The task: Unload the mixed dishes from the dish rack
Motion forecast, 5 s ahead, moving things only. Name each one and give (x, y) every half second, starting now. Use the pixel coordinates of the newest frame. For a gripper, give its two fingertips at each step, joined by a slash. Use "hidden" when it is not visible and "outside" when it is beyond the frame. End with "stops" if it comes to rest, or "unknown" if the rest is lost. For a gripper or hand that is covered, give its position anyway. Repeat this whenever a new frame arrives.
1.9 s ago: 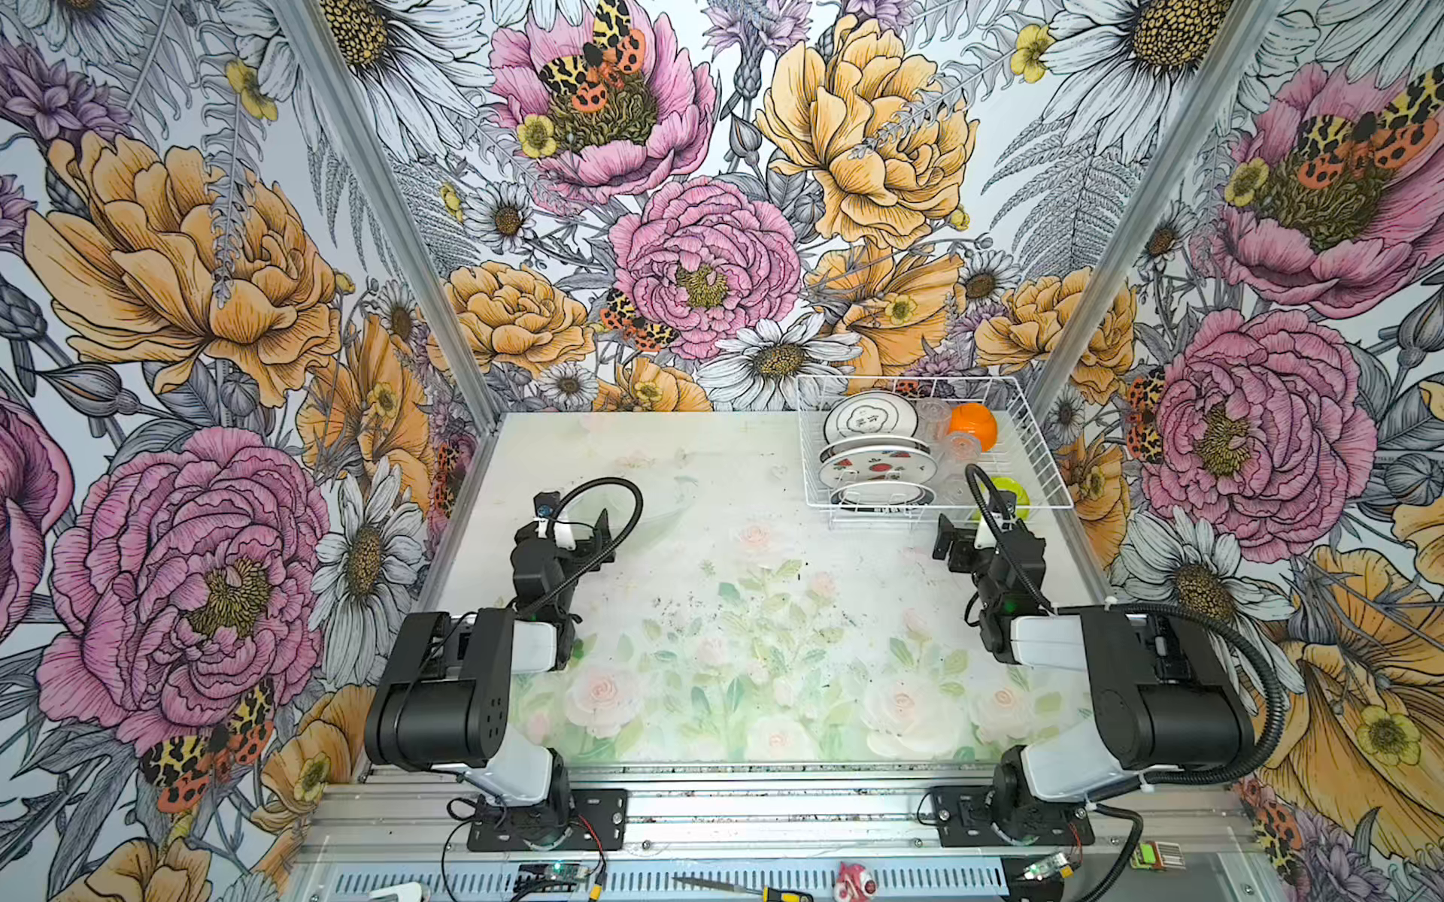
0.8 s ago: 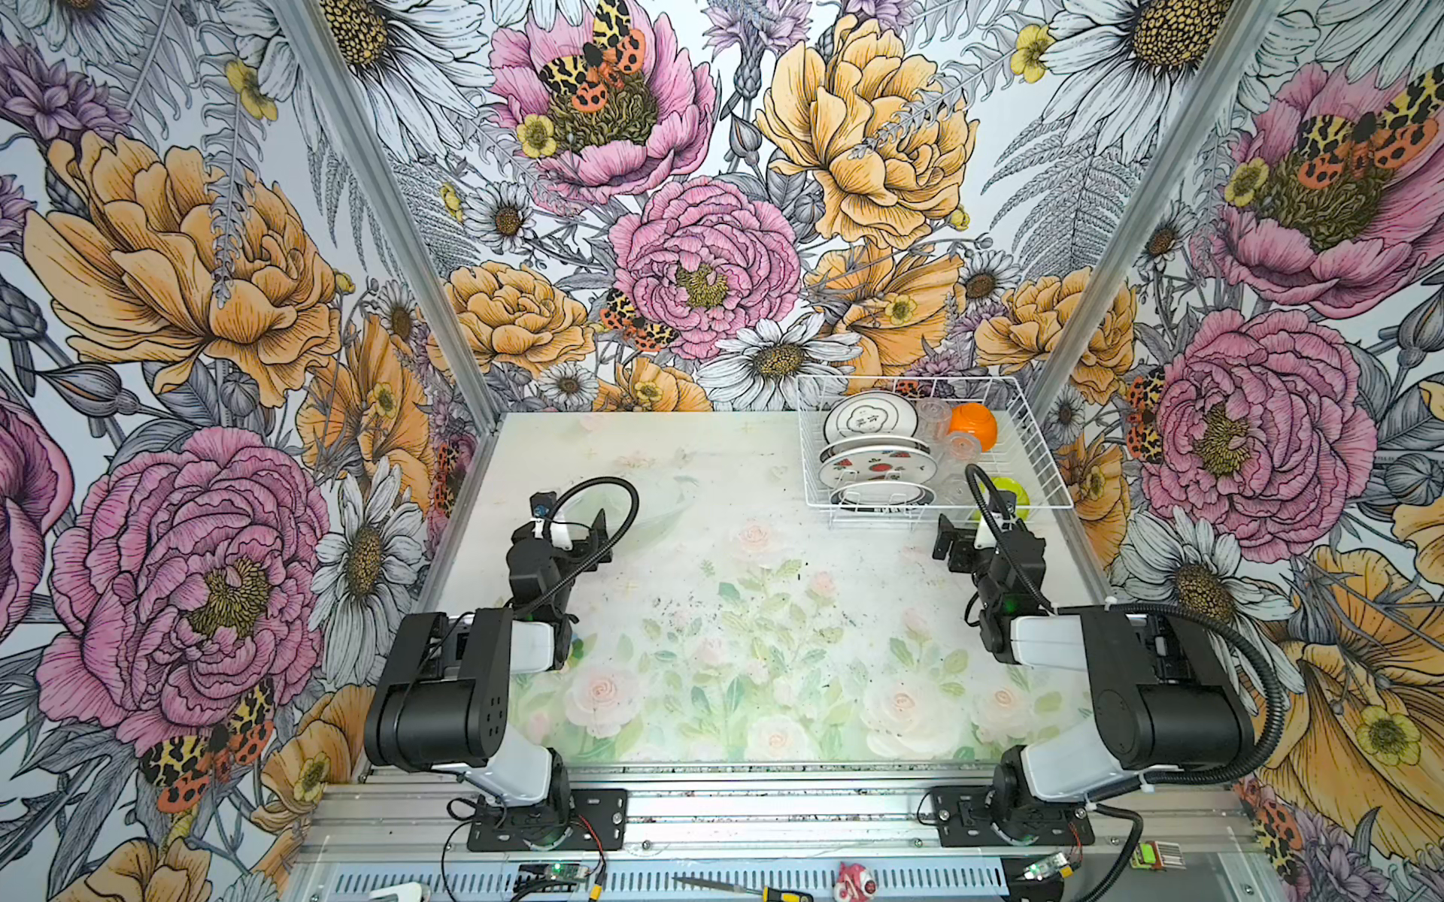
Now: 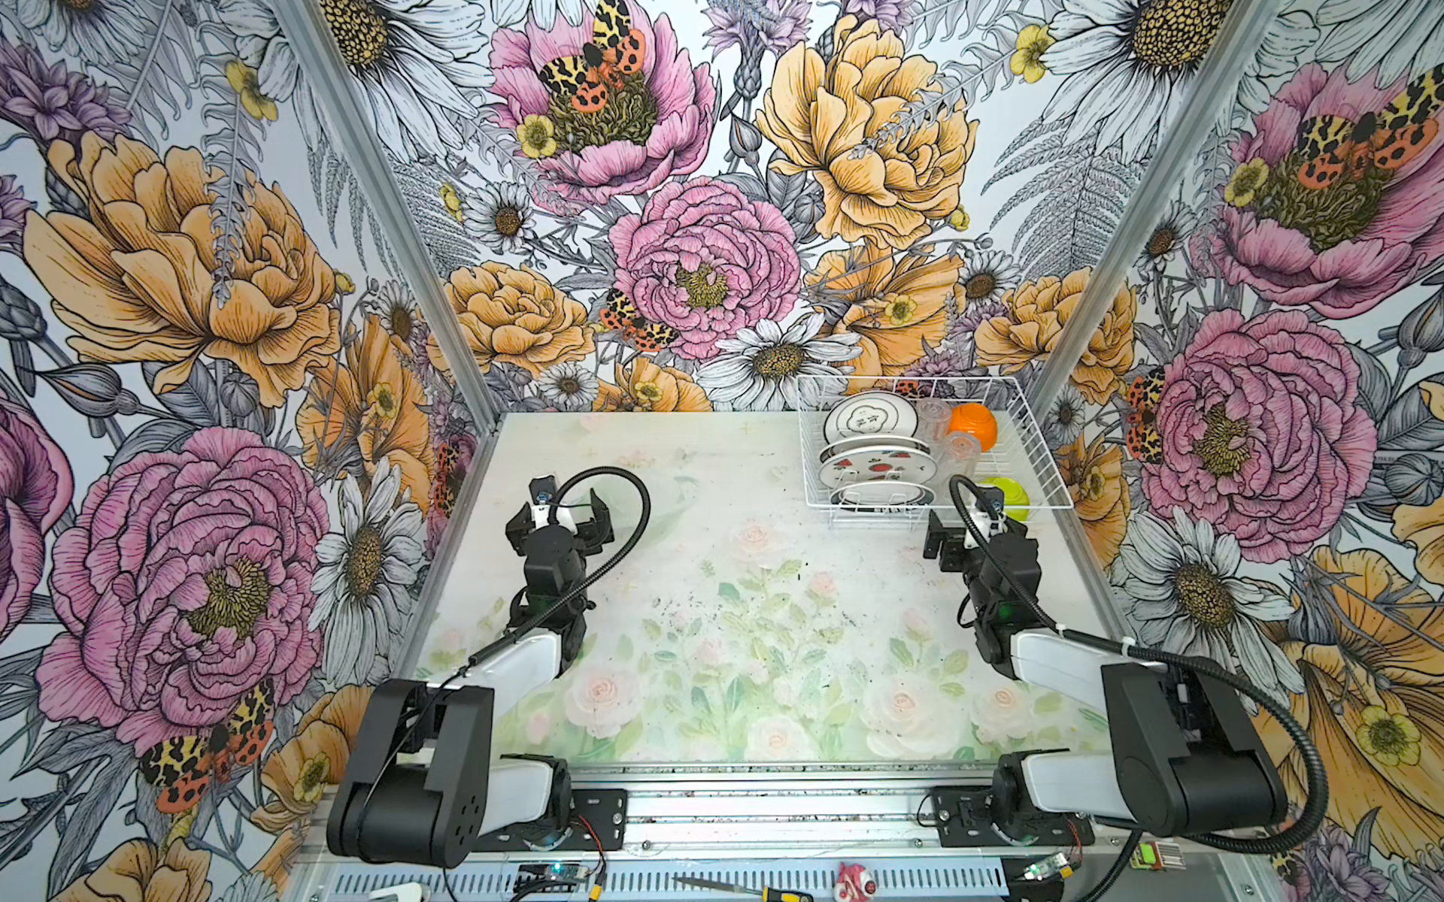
white wire dish rack: (923, 458) (923, 458) (923, 458) (923, 458) (923, 458) (923, 458) (917, 461) (907, 466) (878, 480) (833, 510) (809, 524)
green-rimmed white plate: (882, 496) (882, 496) (882, 496) (882, 496) (882, 496) (882, 496) (876, 501) (866, 508) (844, 528) (799, 567) (766, 584)
watermelon-patterned plate: (878, 474) (878, 474) (878, 474) (878, 474) (878, 474) (878, 474) (872, 477) (862, 482) (839, 498) (792, 536) (763, 551)
plate with dark lettered rim: (875, 460) (875, 460) (875, 460) (875, 460) (875, 460) (875, 460) (869, 463) (860, 469) (837, 485) (788, 519) (759, 533)
white plate with thin black rings: (871, 422) (871, 422) (871, 422) (871, 422) (871, 422) (871, 422) (865, 425) (855, 430) (828, 446) (779, 488) (755, 502)
orange bowl: (970, 426) (970, 426) (970, 426) (970, 426) (970, 426) (970, 426) (964, 428) (954, 431) (930, 442) (886, 468) (871, 483)
lime green bowl: (1000, 501) (1000, 501) (1000, 501) (1000, 501) (1000, 501) (1000, 501) (994, 504) (986, 509) (966, 521) (924, 553) (902, 574)
clear drinking glass: (932, 422) (932, 422) (932, 422) (932, 422) (932, 422) (932, 422) (926, 424) (916, 427) (891, 437) (846, 466) (826, 479)
clear drinking glass: (957, 456) (957, 456) (957, 456) (957, 456) (957, 456) (957, 456) (951, 458) (943, 462) (921, 474) (877, 505) (856, 521)
clear drinking glass: (954, 494) (954, 494) (954, 494) (954, 494) (954, 494) (954, 494) (949, 497) (940, 503) (916, 516) (873, 552) (848, 572)
robot's left gripper: (532, 504)/(593, 493) (595, 481)/(658, 466) (721, 481)/(778, 479) (770, 483)/(814, 482) (791, 487)/(817, 486) (789, 482)/(812, 481) (794, 479)/(812, 479) (793, 483)/(806, 483) (764, 515)/(777, 514) (713, 569)/(727, 569) (651, 596)/(668, 593)
robot's right gripper: (934, 512)/(993, 514) (949, 488)/(1011, 496) (936, 526)/(990, 539) (921, 555)/(968, 568) (921, 565)/(965, 580) (922, 568)/(964, 586) (925, 564)/(966, 582) (929, 561)/(970, 580) (931, 556)/(973, 576) (953, 538)/(1002, 557) (946, 544)/(988, 557)

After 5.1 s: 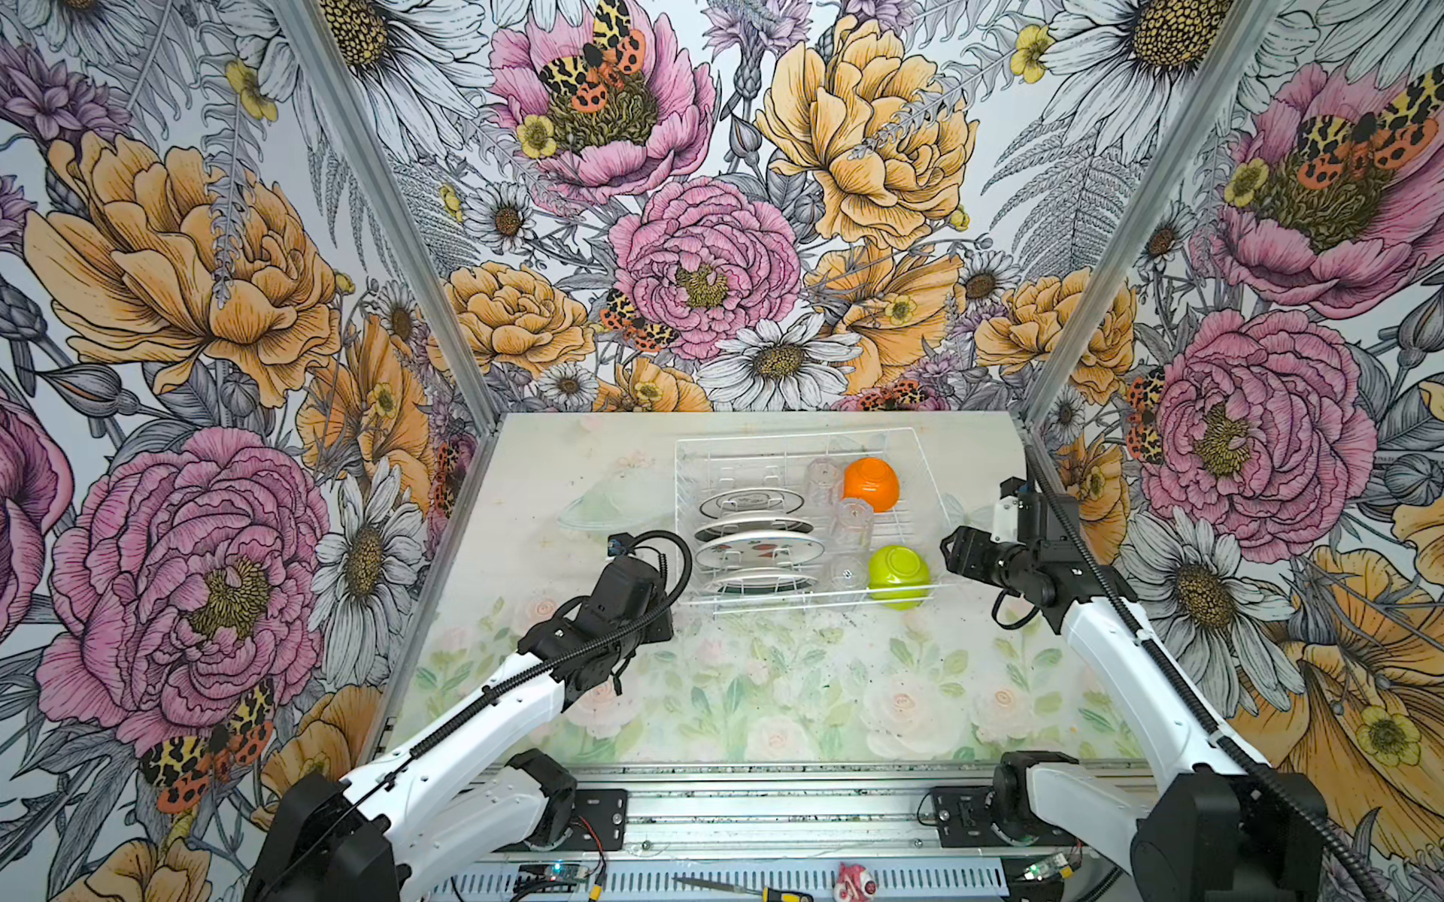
white wire dish rack: (805, 525) (805, 525) (799, 525) (791, 526) (786, 527) (783, 531) (774, 536) (760, 543) stops
green-rimmed white plate: (760, 586) (760, 586) (749, 583) (730, 577) (724, 577) (718, 581) (710, 591) (704, 604) stops
watermelon-patterned plate: (758, 552) (758, 552) (748, 549) (732, 546) (726, 548) (722, 552) (713, 562) (704, 573) stops
plate with dark lettered rim: (754, 534) (754, 534) (746, 531) (734, 528) (728, 530) (725, 534) (715, 542) (704, 552) stops
white plate with thin black rings: (751, 503) (751, 503) (745, 500) (735, 496) (730, 498) (727, 502) (717, 510) (704, 523) stops
orange bowl: (869, 485) (869, 485) (865, 488) (857, 490) (854, 495) (853, 499) (843, 504) (830, 510) stops
lime green bowl: (898, 577) (898, 577) (887, 580) (867, 585) (861, 590) (856, 597) (850, 603) stops
clear drinking glass: (824, 480) (824, 480) (817, 483) (809, 483) (806, 484) (804, 490) (794, 495) (778, 503) stops
clear drinking glass: (853, 523) (853, 523) (843, 525) (832, 526) (827, 529) (824, 533) (814, 540) (801, 548) (801, 548) (801, 548) hidden
clear drinking glass: (844, 575) (844, 575) (833, 575) (813, 576) (807, 579) (802, 583) (794, 591) (783, 602) (783, 602) (783, 602) hidden
robot's left gripper: (646, 603)/(666, 601) (641, 586)/(682, 581) (647, 569)/(705, 565) (651, 564)/(708, 560) (653, 558)/(710, 554) (654, 557)/(711, 552) (652, 553)/(710, 549) (647, 551)/(705, 547) (641, 551)/(700, 547) stops
robot's right gripper: (942, 544)/(980, 555) (938, 555)/(962, 561) (931, 566)/(945, 568) (921, 573)/(924, 574) (916, 583)/(919, 583) (914, 592)/(917, 592) (907, 595)/(910, 595) (896, 599)/(900, 599) (891, 578)/(918, 574) (815, 583)/(843, 568) (741, 609)/(760, 586)

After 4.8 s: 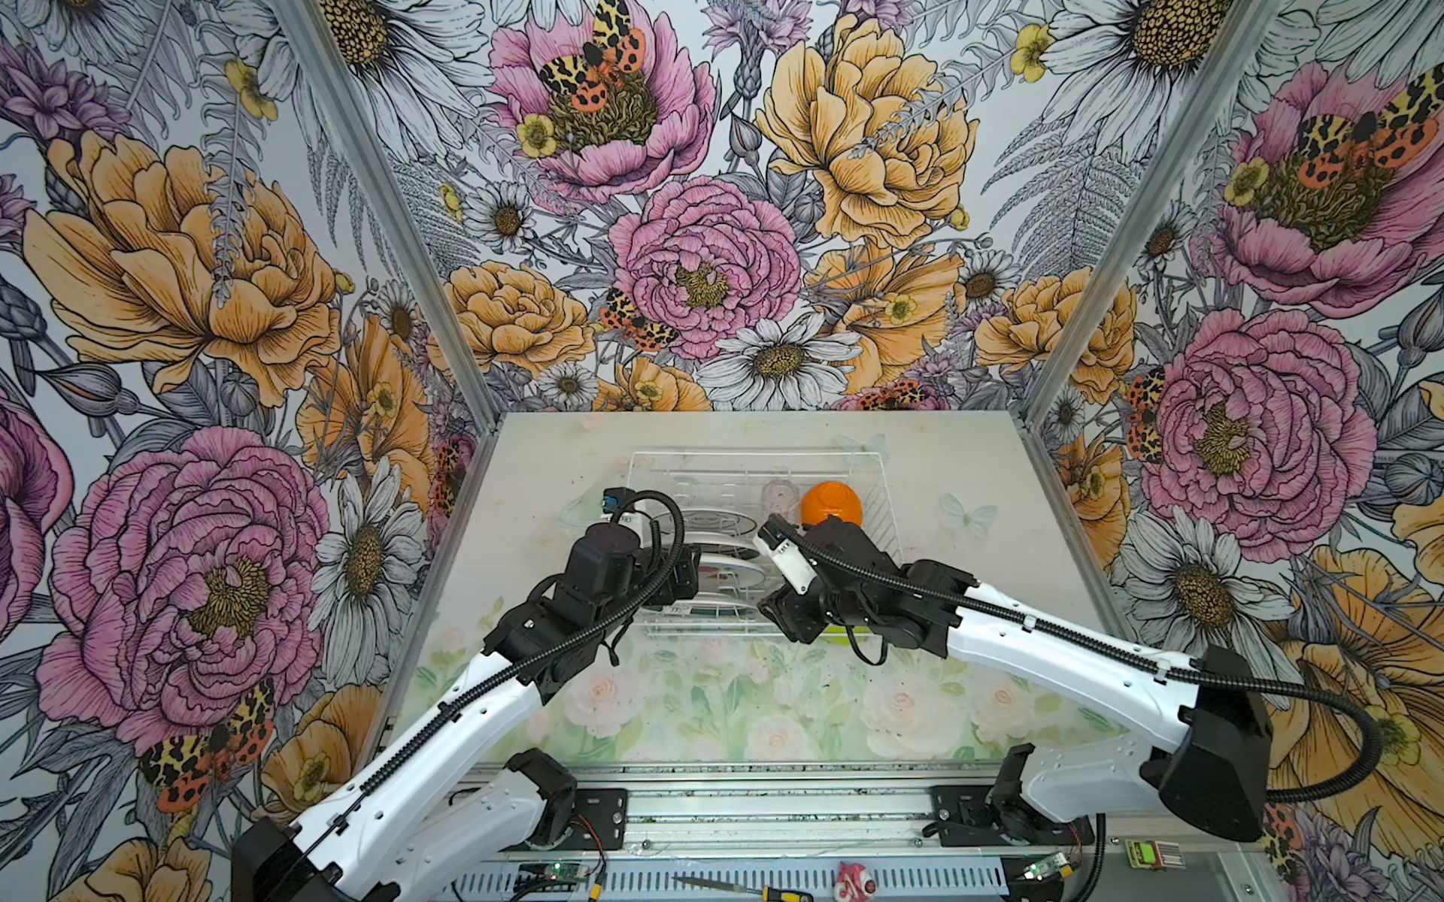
green-rimmed white plate: (704, 604) (704, 604) (704, 604) (704, 601) (704, 594) (702, 579) (701, 562) (709, 549) (737, 517) (818, 476) (917, 466)
robot's left gripper: (639, 553)/(699, 550) (622, 561)/(680, 555) (609, 569)/(667, 560) (609, 572)/(667, 562) (608, 573)/(666, 563) (608, 578)/(666, 566) (607, 575)/(664, 564) stops
robot's right gripper: (763, 605)/(789, 581) (727, 611)/(744, 589) (716, 611)/(730, 592) (726, 591)/(733, 582) (736, 585)/(740, 580) (740, 571)/(743, 568) (747, 563)/(749, 561) (763, 556)/(765, 553) (783, 535)/(786, 533) (864, 502)/(866, 502) (955, 501)/(957, 502)

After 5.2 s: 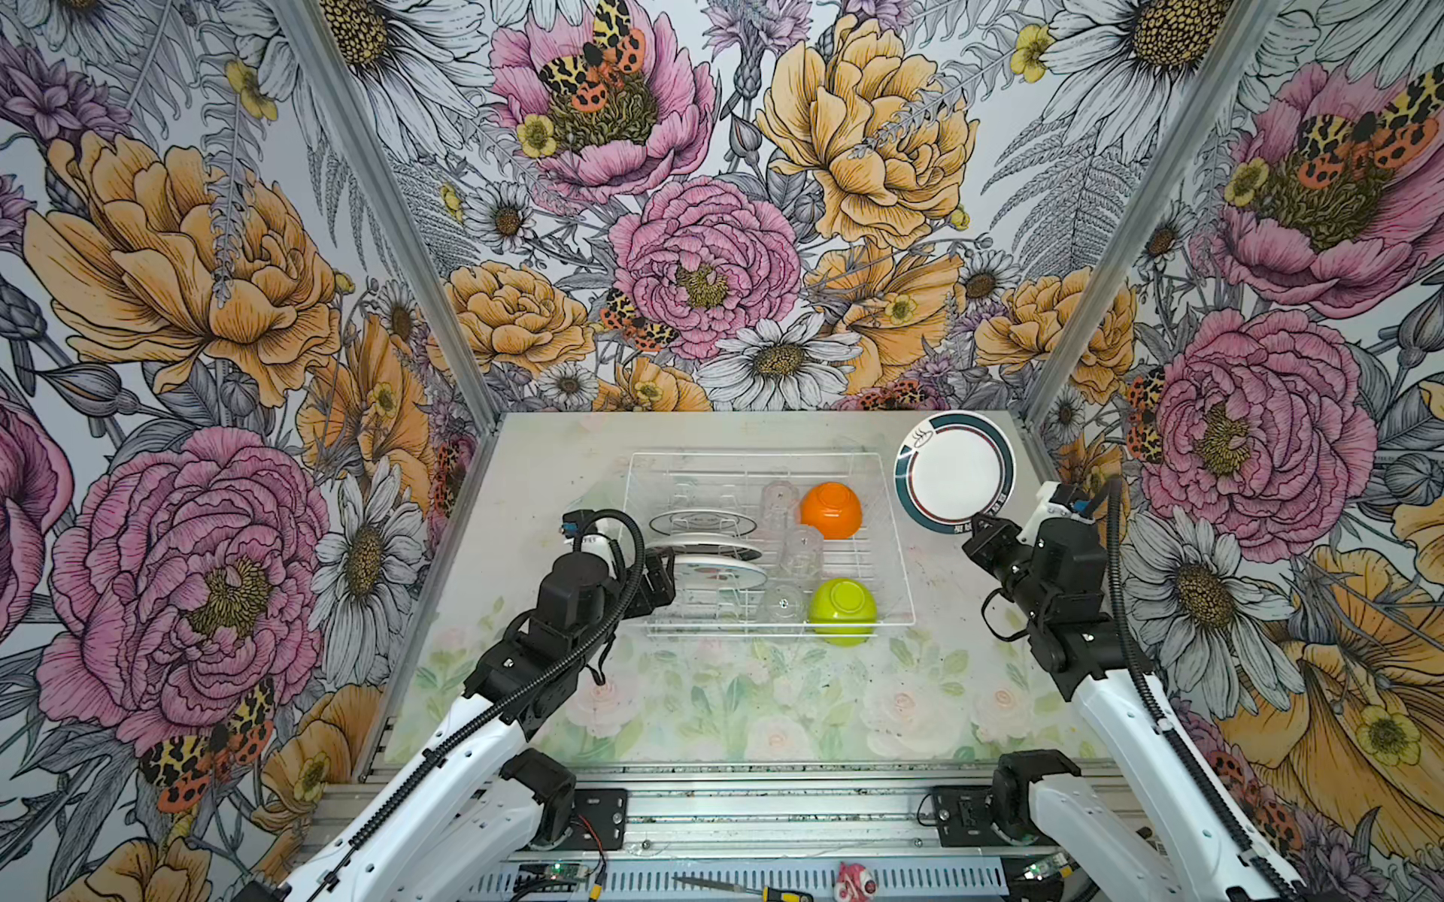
green-rimmed white plate: (954, 471) (958, 502) (963, 533) (954, 547) stops
robot's left gripper: (615, 565)/(671, 552) (616, 564)/(671, 552) (627, 560)/(681, 549) (639, 544)/(690, 539) (647, 535)/(698, 534) (627, 547)/(681, 551) (625, 549)/(679, 549) (618, 551)/(671, 547) (613, 551)/(665, 544) (596, 532)/(645, 516) (601, 500)/(658, 493)
robot's right gripper: (975, 516)/(977, 518) (994, 552)/(995, 554) (982, 574)/(983, 576) (965, 579)/(965, 582) (961, 583)/(964, 592) (968, 572)/(979, 596) (909, 522)/(929, 531) (782, 538)/(803, 528) (728, 556)/(747, 540) (717, 571)/(735, 553) (725, 564)/(738, 550)

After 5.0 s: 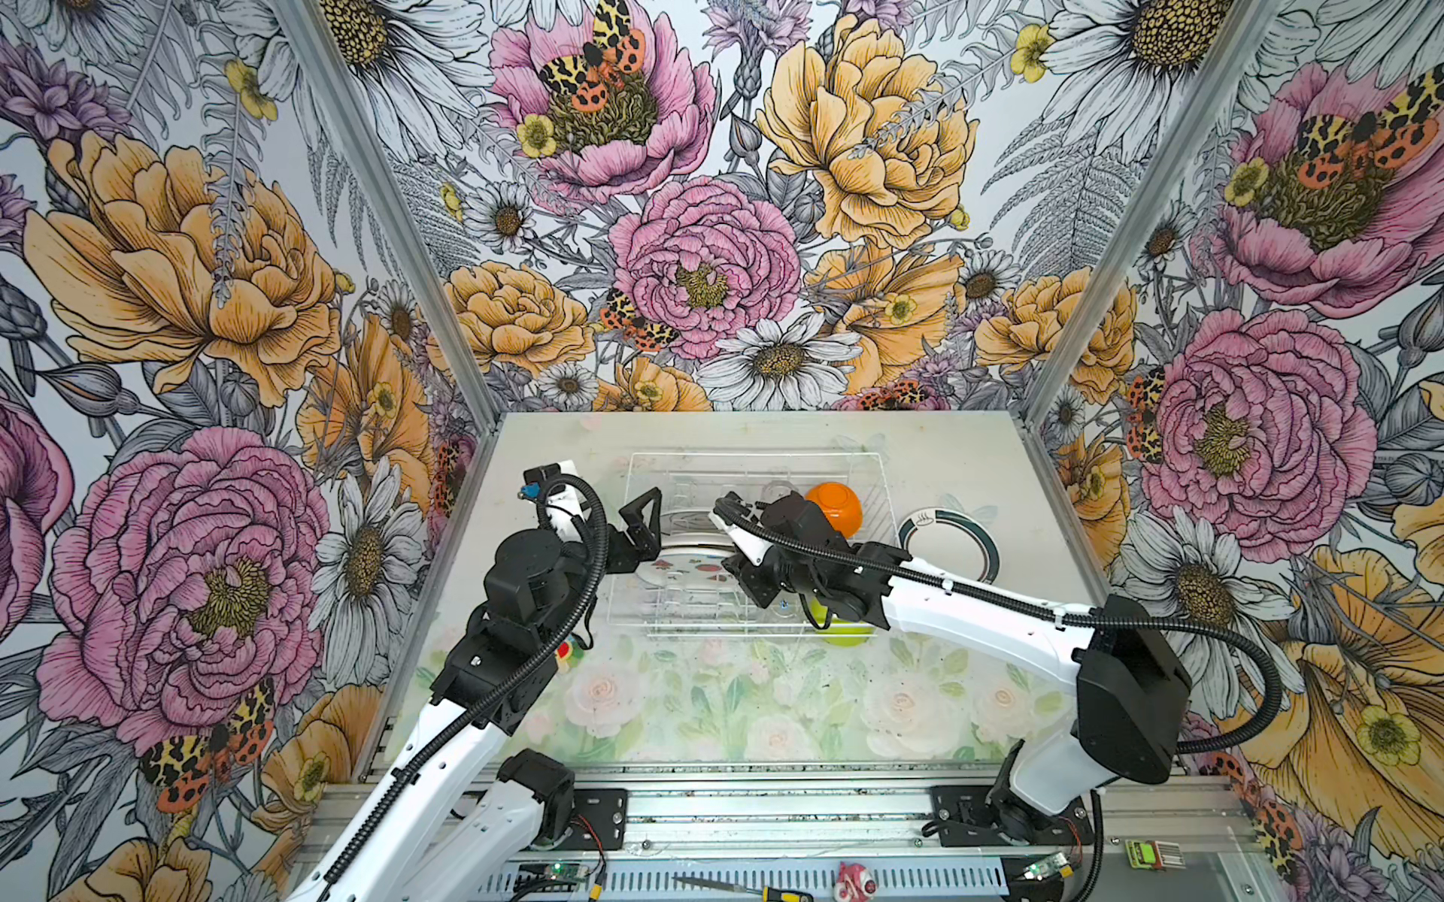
orange bowl: (830, 510) (830, 510) (830, 510) (830, 510) (830, 510) (831, 515) (832, 528) (834, 540) (835, 549) (840, 552) (852, 556)
lime green bowl: (842, 611) (841, 611) (838, 613) (837, 613) (837, 613) (836, 618) (832, 628) (828, 639) (826, 645) (830, 646) (841, 647)
clear drinking glass: (783, 602) (783, 602) (781, 604) (781, 604) (781, 604) (778, 607) (772, 614) (766, 621) (763, 625) (767, 625) (777, 624)
robot's left gripper: (601, 500)/(658, 493) (575, 519)/(638, 509) (580, 518)/(641, 507) (585, 514)/(645, 503) stops
robot's right gripper: (725, 564)/(738, 550) (735, 554)/(742, 545) (741, 551)/(747, 544) (743, 538)/(745, 537) (721, 562)/(737, 542) (713, 578)/(728, 556) (713, 580)/(726, 557) (715, 564)/(720, 553) (719, 557)/(722, 550) (722, 553)/(725, 547) (740, 547)/(744, 541)

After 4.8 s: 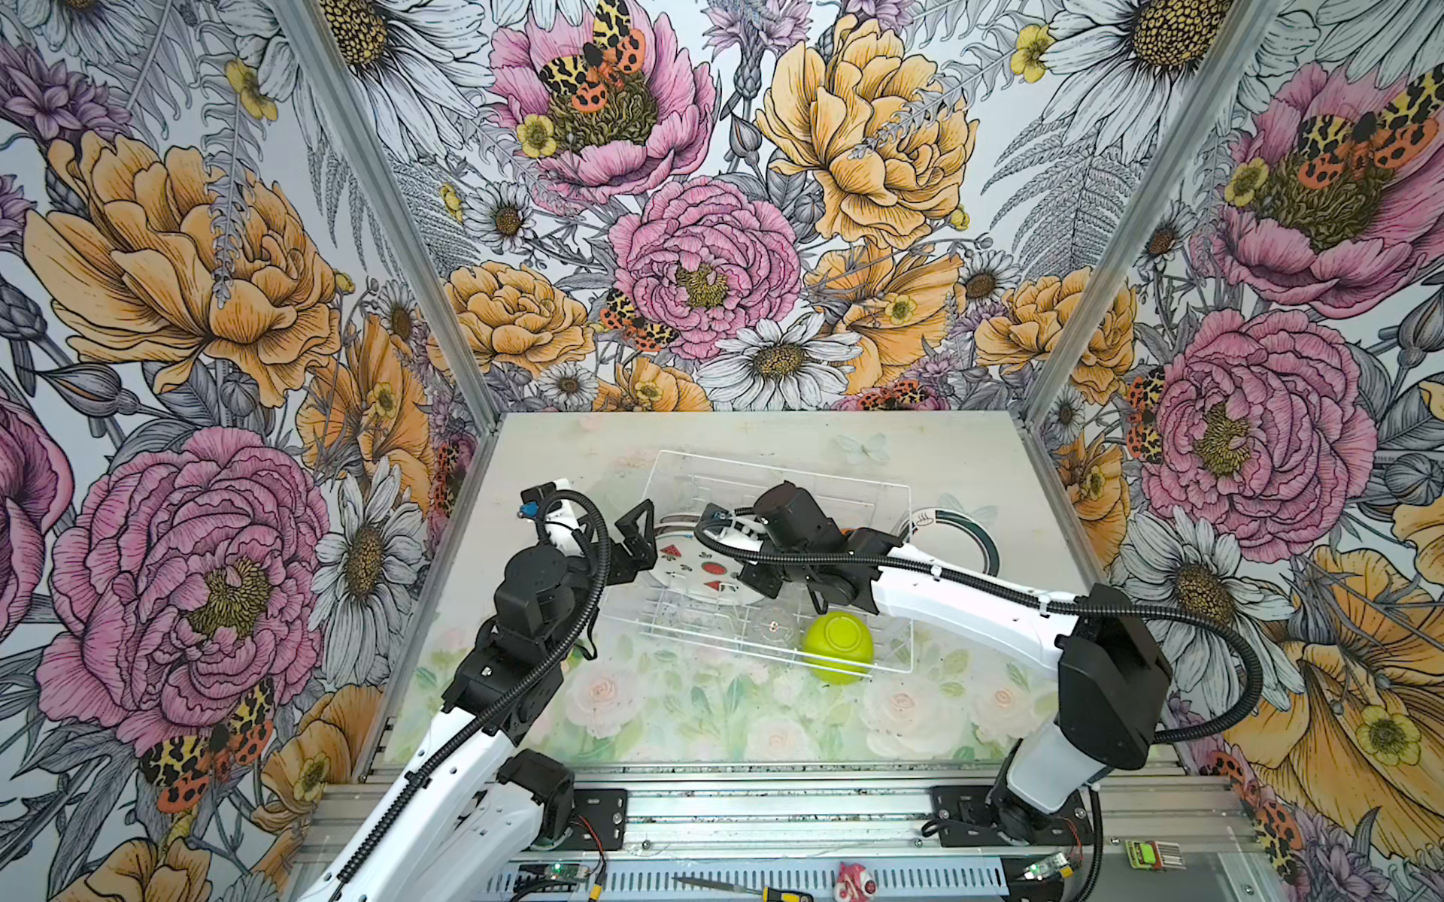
watermelon-patterned plate: (706, 568) (718, 561) (716, 565) (715, 568) (715, 564) (715, 534) (763, 488) (810, 442) (948, 437) (1022, 496) (993, 524)
robot's right gripper: (734, 549)/(736, 543) (742, 546)/(745, 540) (737, 551)/(740, 545) (732, 552)/(735, 546) (725, 539)/(728, 532) (729, 512)/(732, 506) (769, 473)/(774, 468) (852, 440)/(858, 438) (985, 453)/(992, 455) (1052, 523)/(1058, 527) (1036, 553)/(1040, 558)

